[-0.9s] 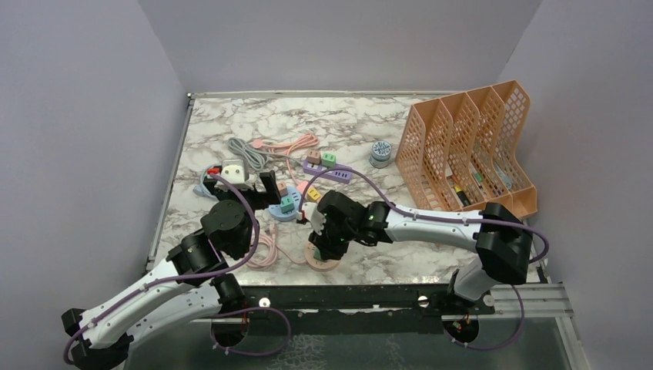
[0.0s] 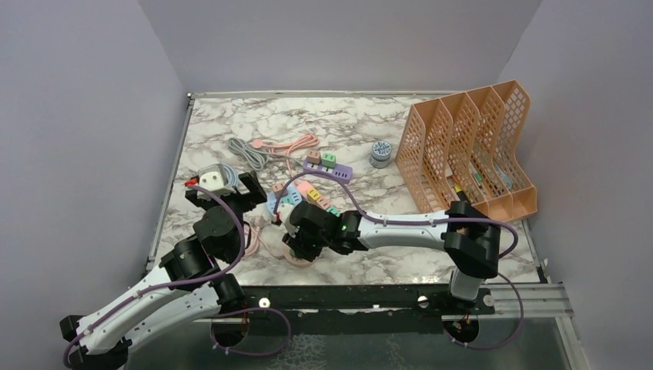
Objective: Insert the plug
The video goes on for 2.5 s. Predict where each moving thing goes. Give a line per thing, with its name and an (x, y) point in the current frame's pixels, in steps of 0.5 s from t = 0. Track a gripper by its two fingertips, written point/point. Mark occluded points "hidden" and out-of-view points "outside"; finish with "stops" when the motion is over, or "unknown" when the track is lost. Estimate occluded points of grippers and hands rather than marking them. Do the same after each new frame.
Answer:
robot's left gripper: (219, 181)/(252, 171) (204, 173)/(237, 160) (197, 163)/(232, 150) (208, 163)/(244, 153) (216, 166)/(253, 161) (222, 162)/(260, 163)
robot's right gripper: (301, 255)/(305, 247) (301, 252)/(305, 245) (309, 255)/(313, 247) (307, 255)/(312, 246) (306, 247)/(326, 223) (402, 185)/(432, 174)

